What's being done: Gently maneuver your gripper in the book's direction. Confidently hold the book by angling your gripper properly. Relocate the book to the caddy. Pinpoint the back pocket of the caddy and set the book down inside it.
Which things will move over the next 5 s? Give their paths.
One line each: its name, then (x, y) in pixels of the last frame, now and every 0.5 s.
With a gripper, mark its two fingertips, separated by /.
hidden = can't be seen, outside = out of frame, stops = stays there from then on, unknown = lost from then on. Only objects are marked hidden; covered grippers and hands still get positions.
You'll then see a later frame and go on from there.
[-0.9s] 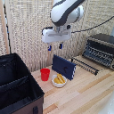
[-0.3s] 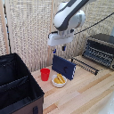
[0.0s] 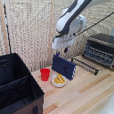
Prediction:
navy blue book: (64, 67) (64, 67) (64, 67) (63, 68) (62, 68) (66, 61) (68, 53) (69, 46) (69, 38) (65, 35) (58, 30)
gripper: (66, 52)/(59, 55) (67, 58)/(61, 60) (68, 62)/(61, 64) (65, 64)/(62, 65) (63, 64)/(61, 64) (68, 57)/(66, 57) (70, 48)/(68, 48) (69, 42)/(67, 42) (73, 34)/(70, 34) (69, 31)/(66, 31) (61, 28)/(58, 27)

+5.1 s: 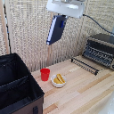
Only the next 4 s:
navy blue book: (57, 29) (57, 23) (56, 19) (48, 19) (37, 19) (26, 21) (15, 26) (4, 40) (2, 52)
gripper: (61, 27)/(58, 26) (61, 21)/(58, 20) (60, 17)/(57, 16) (52, 17)/(49, 16) (42, 17)/(39, 16) (31, 16)/(27, 15) (19, 22)/(16, 21) (7, 35)/(4, 35) (5, 49)/(2, 48)

